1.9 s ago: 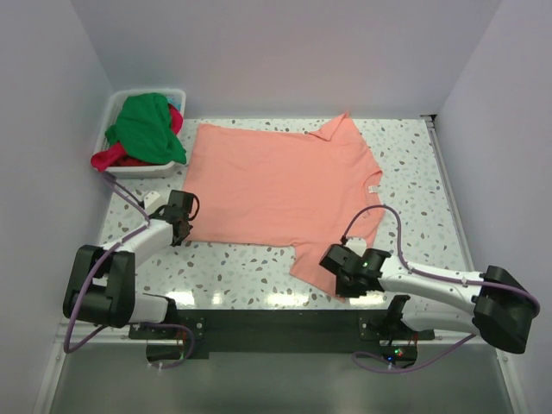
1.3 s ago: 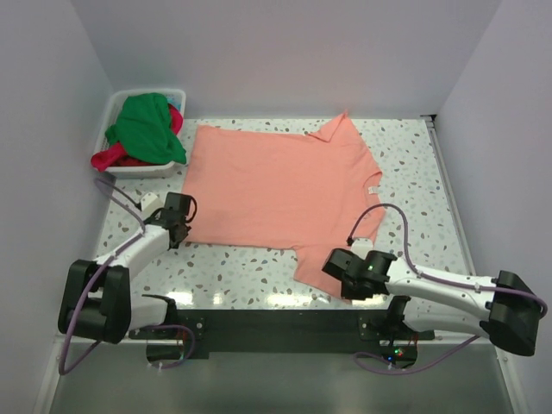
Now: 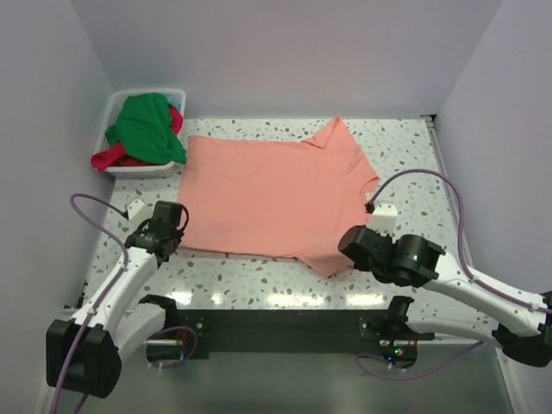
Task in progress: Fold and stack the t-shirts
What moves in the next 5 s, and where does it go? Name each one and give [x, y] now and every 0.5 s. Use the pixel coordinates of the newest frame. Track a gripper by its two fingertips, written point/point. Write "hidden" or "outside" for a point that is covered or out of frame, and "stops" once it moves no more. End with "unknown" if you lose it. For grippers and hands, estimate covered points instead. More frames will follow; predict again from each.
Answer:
salmon pink t-shirt: [281, 197] [281, 188] [281, 180] stops
robot's left gripper: [169, 240]/[169, 240] [171, 218]/[171, 218] [178, 200]/[178, 200] [178, 186]/[178, 186] [183, 188]/[183, 188] [181, 187]/[192, 179] [176, 189]/[195, 175] [182, 204]/[202, 190] [180, 215]/[200, 201] stops
robot's right gripper: [360, 254]/[360, 254] [358, 219]/[358, 219] [364, 190]/[364, 190] [359, 185]/[359, 185] [359, 184]/[359, 184] [355, 175]/[356, 175] [344, 171]/[359, 174] [336, 196]/[344, 197] [323, 202]/[334, 204] [320, 211]/[329, 212] [324, 212]/[324, 212]

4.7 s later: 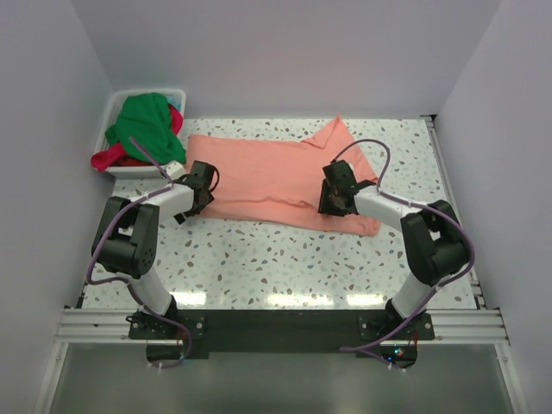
salmon pink t-shirt: [279, 180] [279, 180] [279, 180] [279, 180] [279, 180] [279, 180] [279, 180] [279, 180] [283, 193] [285, 205] [285, 211]
robot's left gripper: [180, 216]/[199, 202] [180, 216]/[199, 202] [180, 216]/[199, 202] [180, 214]/[199, 201] [178, 214]/[198, 201] [178, 203]/[198, 190] [179, 209]/[199, 196] [178, 209]/[198, 196] [176, 221]/[195, 206] [176, 237]/[195, 221] [176, 246]/[196, 230]
robot's right gripper: [321, 211]/[328, 212] [323, 208]/[323, 208] [316, 183]/[316, 183] [305, 178]/[315, 178] [320, 174]/[334, 175] [332, 201]/[346, 202] [338, 212]/[352, 213] [341, 222]/[355, 225] [349, 240]/[361, 243] [355, 252]/[366, 255] [362, 261]/[372, 266]

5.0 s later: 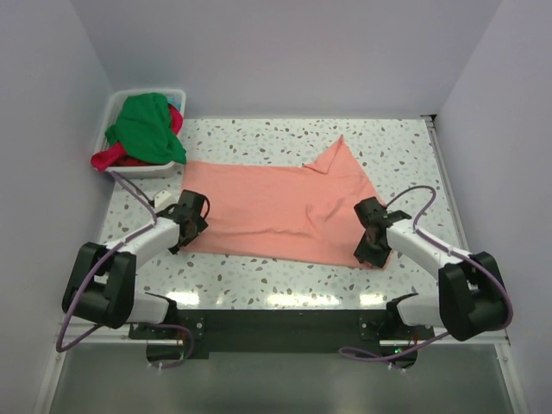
salmon pink t-shirt: [285, 211] [283, 213] [281, 214] [281, 214] [281, 214] [286, 211] [300, 209] stops
robot's left gripper: [176, 246]/[196, 230] [172, 256]/[192, 239] [174, 212]/[195, 198] [186, 187]/[198, 179] [189, 180]/[203, 174] [191, 181]/[205, 175] [191, 180]/[206, 174] [198, 169]/[212, 162] [203, 168]/[209, 165] [205, 166]/[205, 166] [205, 168]/[205, 168]
robot's right gripper: [362, 261]/[372, 266] [373, 250]/[384, 255] [358, 209]/[373, 215] [338, 188]/[351, 192] [336, 196]/[350, 200] [344, 195]/[356, 200] [360, 195]/[372, 200] [363, 198]/[373, 203] [364, 195]/[375, 199] [363, 180]/[374, 185] [354, 156]/[365, 161]

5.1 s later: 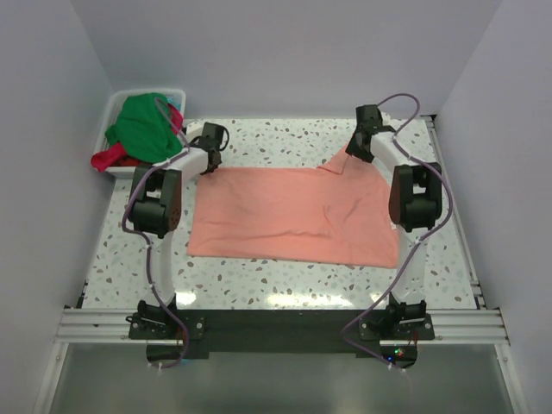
salmon pink t-shirt: [303, 211] [303, 211] [303, 211] [302, 211] [302, 210] [301, 212] [300, 219] [300, 225] stops
robot's left gripper: [205, 168]/[205, 168] [209, 167]/[209, 167] [211, 165]/[211, 165] [211, 165]/[211, 165] [205, 156]/[205, 156] [200, 164]/[200, 164] [200, 172]/[200, 172] [198, 189]/[198, 189] [193, 200]/[193, 200] [185, 218]/[202, 210] [185, 220]/[202, 211]
robot's right gripper: [353, 154]/[364, 159] [349, 130]/[360, 136] [346, 134]/[357, 140] [354, 138]/[354, 138] [370, 138]/[370, 138] [383, 142]/[383, 142] [394, 158]/[394, 158] [397, 181]/[397, 181] [401, 191]/[401, 191] [398, 206]/[398, 206] [392, 211]/[401, 216]

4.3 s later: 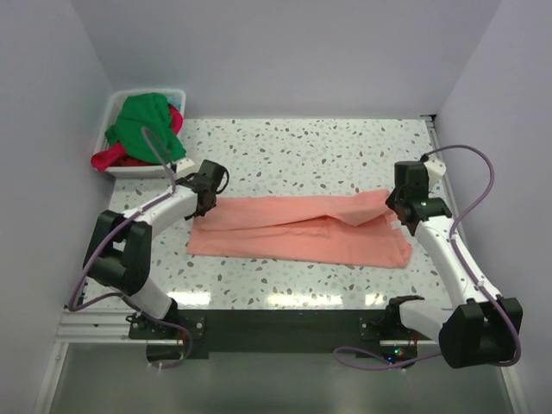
robot's left gripper: [187, 213]/[200, 206] [184, 220]/[201, 211] [188, 219]/[206, 211] [195, 220]/[212, 212] [197, 218]/[215, 211] stops
robot's right gripper: [399, 201]/[399, 201] [394, 209]/[402, 214] [374, 231]/[379, 233] [352, 242]/[364, 247] [345, 239]/[357, 243] [348, 242]/[348, 243] [348, 225]/[348, 225] [344, 233]/[357, 239] [370, 243]/[371, 244] [371, 242]/[377, 245] [371, 240]/[378, 243]

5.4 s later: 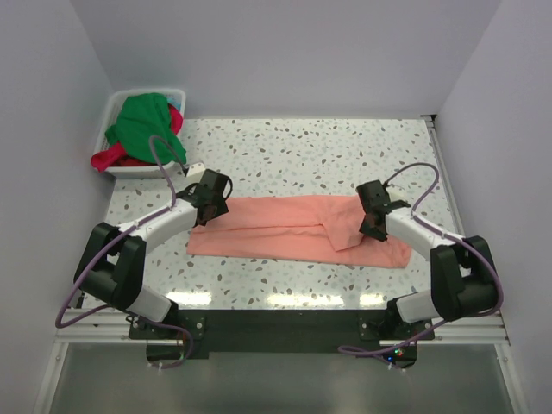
robot's right gripper: [369, 232]/[376, 235] [372, 234]/[372, 234] [378, 233]/[378, 233] [381, 243]/[381, 243] [388, 251]/[388, 252] [364, 245]/[366, 245] [335, 243]/[341, 244] [330, 247]/[338, 248] [336, 246]/[337, 246] [336, 240]/[336, 240] [326, 244]/[332, 245]

